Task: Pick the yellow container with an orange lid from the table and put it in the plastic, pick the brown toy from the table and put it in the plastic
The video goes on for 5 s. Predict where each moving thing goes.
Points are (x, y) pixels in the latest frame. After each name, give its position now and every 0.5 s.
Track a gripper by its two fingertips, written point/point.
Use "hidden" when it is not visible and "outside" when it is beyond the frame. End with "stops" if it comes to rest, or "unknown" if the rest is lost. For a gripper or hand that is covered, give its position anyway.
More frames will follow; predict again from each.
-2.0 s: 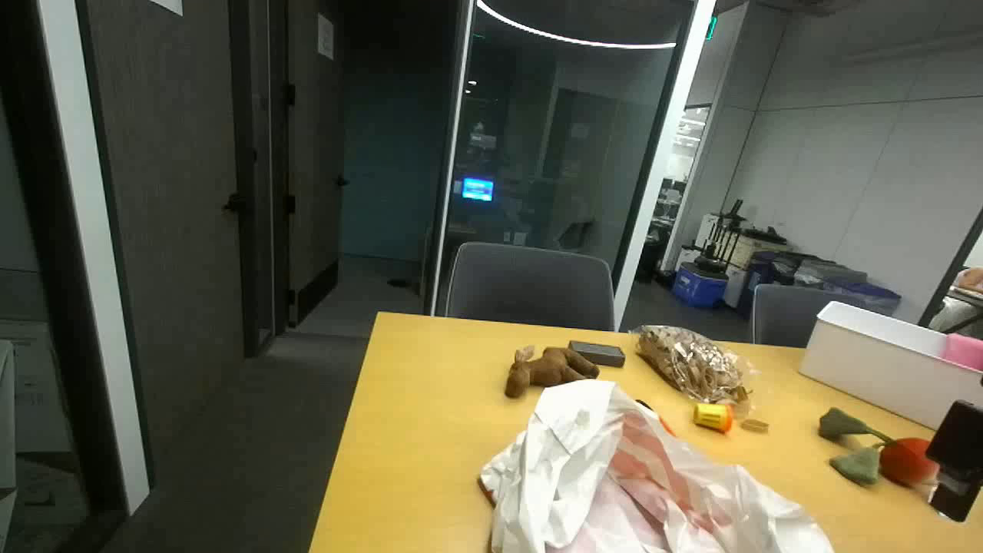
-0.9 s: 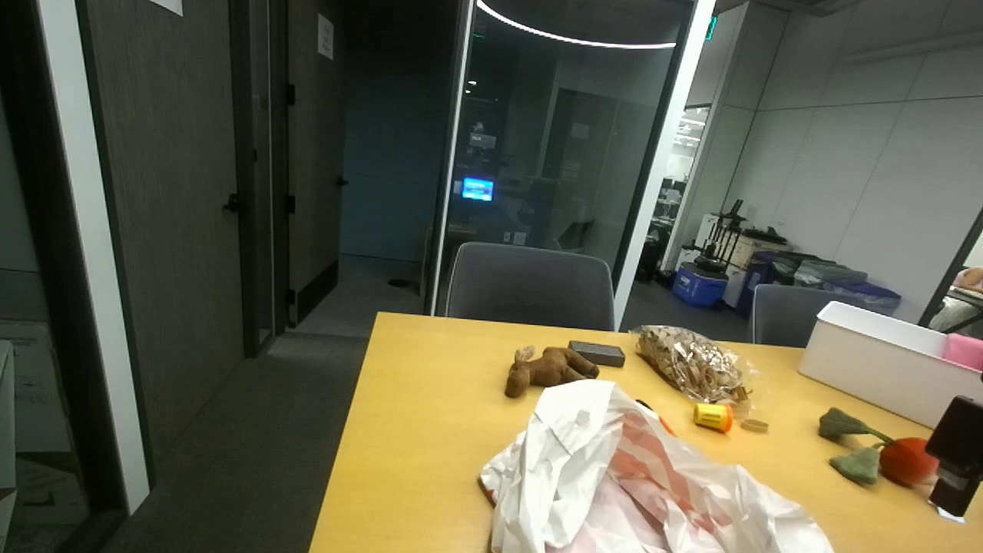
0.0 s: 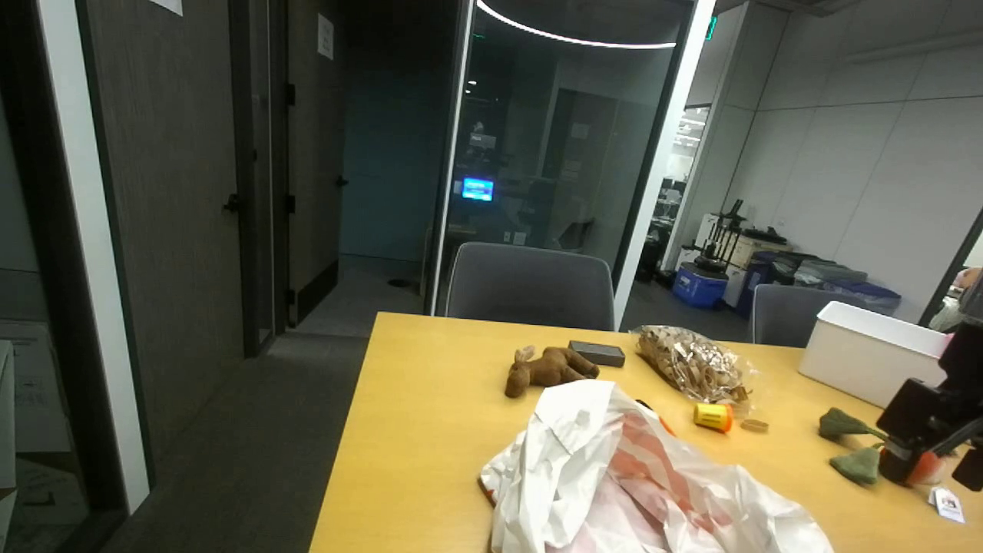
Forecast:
yellow container with orange lid: (713, 416) (713, 416) (713, 416) (713, 416) (713, 416) (713, 416) (713, 416) (719, 412) (729, 406) (740, 400) (749, 370)
gripper: (963, 485)/(894, 478) (867, 429)/(805, 422) (817, 385)/(759, 380) (766, 399)/(715, 394) (772, 411)/(724, 404) (774, 420)/(725, 413) (746, 414)/(700, 407) (742, 416)/(696, 412) (726, 414)/(697, 411) (748, 402)/(717, 399) (760, 363)/(734, 363)

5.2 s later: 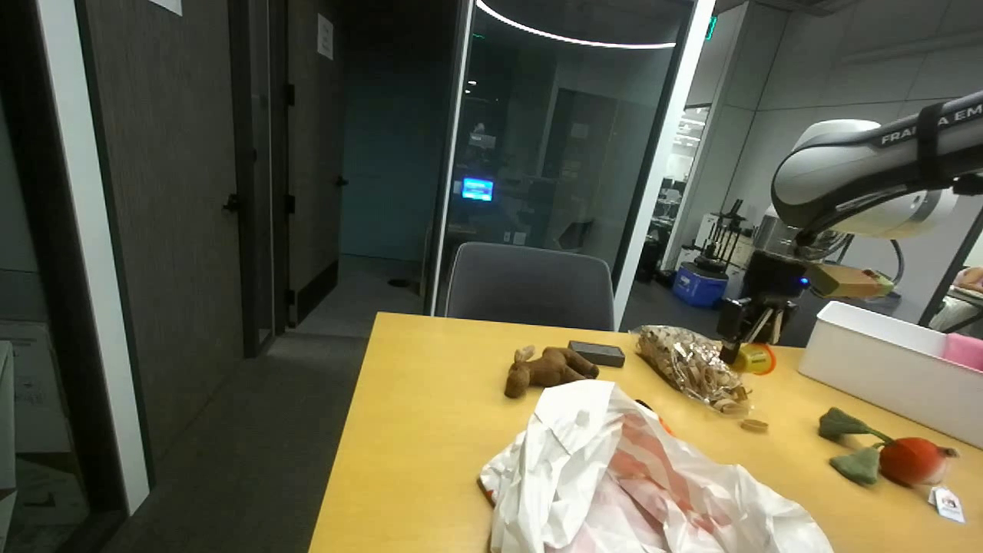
yellow container with orange lid: (753, 358) (732, 381) (709, 415) (677, 461) (640, 511) (625, 531) stops
gripper: (751, 359)/(728, 362) (716, 378)/(704, 391) (700, 403)/(702, 426) (664, 436)/(665, 463) (660, 405)/(656, 439) (652, 317)/(628, 333) (651, 328)/(627, 344) (607, 307)/(577, 320) (589, 325)/(558, 334) (582, 336)/(551, 343) (581, 344)/(551, 351)

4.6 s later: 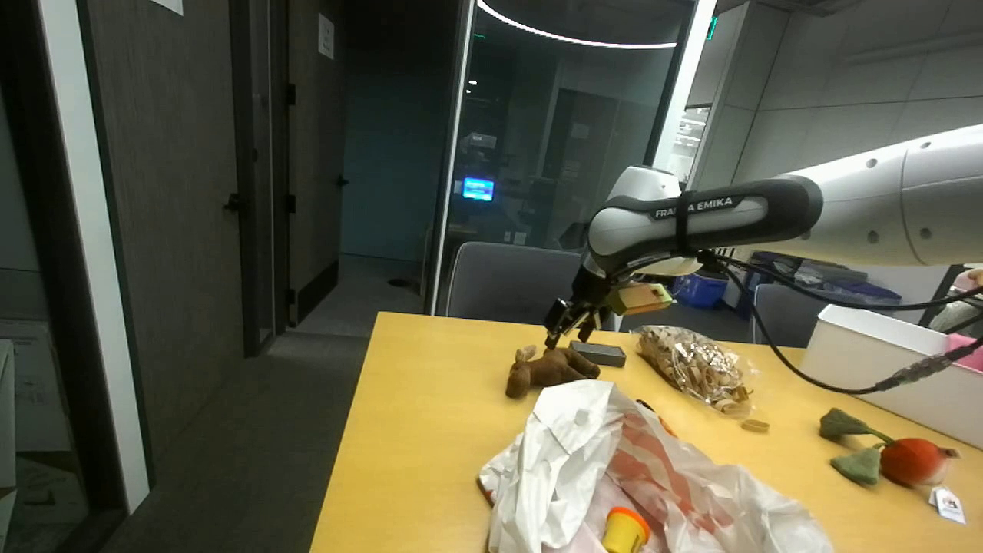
brown plush moose toy: (550, 370) (550, 370) (551, 368) (551, 366) (554, 360) (561, 342) (584, 300) (635, 274) (680, 289) (680, 338) (678, 383)
gripper: (581, 339)/(551, 347) (580, 343)/(550, 350) (571, 363)/(541, 374) (576, 365)/(552, 378) (568, 370)/(560, 374) (570, 361)/(567, 362) (590, 302)/(586, 303) (648, 280)/(645, 279) (721, 296)/(720, 294) (755, 350)/(756, 347) (692, 390)/(693, 388)

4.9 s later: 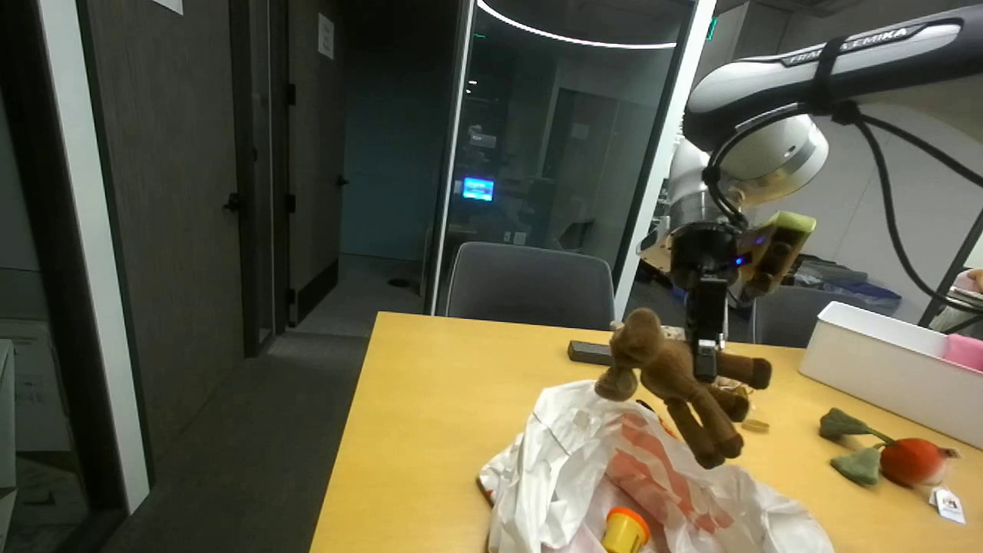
brown plush moose toy: (680, 379) (660, 403) (640, 427) (620, 449) (616, 458) (612, 467) (608, 475) stops
gripper: (704, 385)/(705, 382) (696, 420)/(696, 419) (713, 426)/(713, 425) (646, 423)/(641, 422) (648, 391)/(625, 389) (668, 352)/(635, 349) (640, 334)/(603, 329) (639, 340)/(600, 337) (636, 343)/(597, 340) (660, 336)/(621, 335) (663, 344)/(634, 348)

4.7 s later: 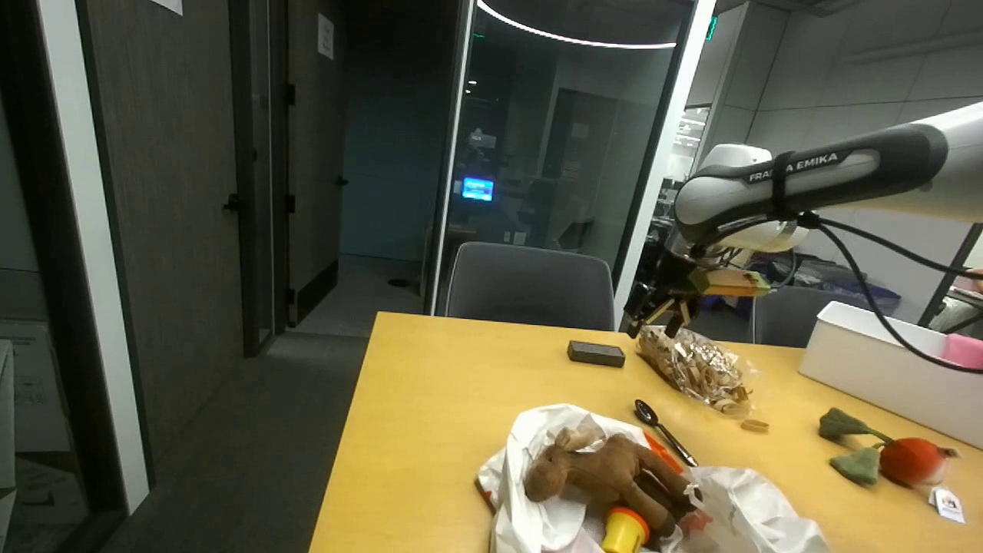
yellow container with orange lid: (625, 531) (625, 531) (625, 531) (625, 531) (625, 531) (625, 532) (625, 534) (623, 533) (617, 524) (606, 498) (594, 461)
brown plush moose toy: (608, 475) (608, 475) (608, 475) (608, 475) (608, 475) (607, 476) (604, 480) (604, 477) (602, 466) (602, 447) (607, 431)
white and orange plastic bag: (636, 495) (636, 495) (636, 495) (636, 495) (636, 495) (635, 495) (633, 497) (633, 495) (631, 488) (625, 471) (619, 451)
gripper: (669, 336)/(633, 337) (652, 358)/(630, 367) (638, 370)/(631, 388) (611, 377)/(612, 402) (604, 388)/(612, 418) (593, 415)/(602, 447) (582, 426)/(586, 453) (575, 433)/(574, 441) (580, 420)/(579, 422) (589, 372)/(589, 374) (616, 327)/(615, 329)

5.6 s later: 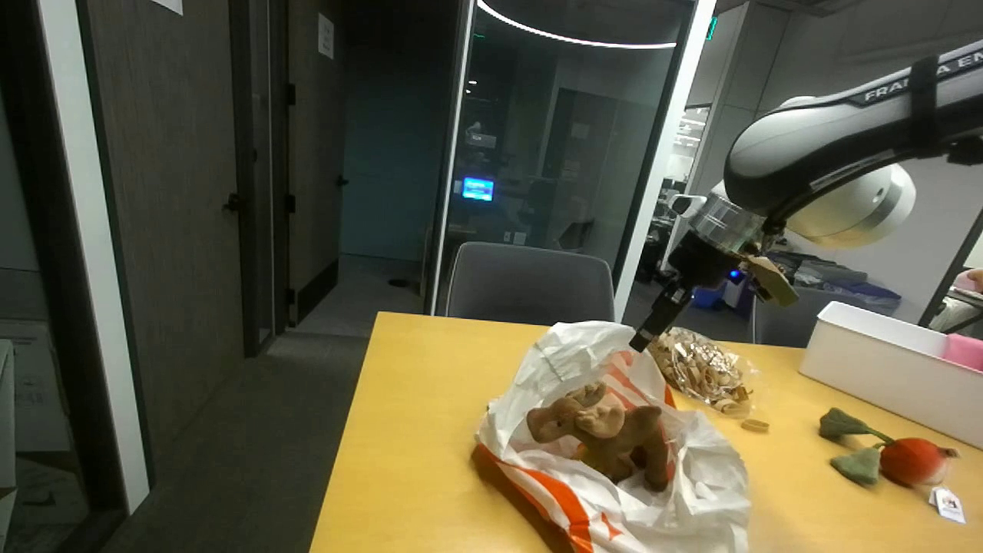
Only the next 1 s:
brown plush moose toy: (604, 432) (598, 443) (592, 453)
gripper: (641, 339)/(636, 348) (676, 312)/(666, 331) (689, 327)/(681, 349)

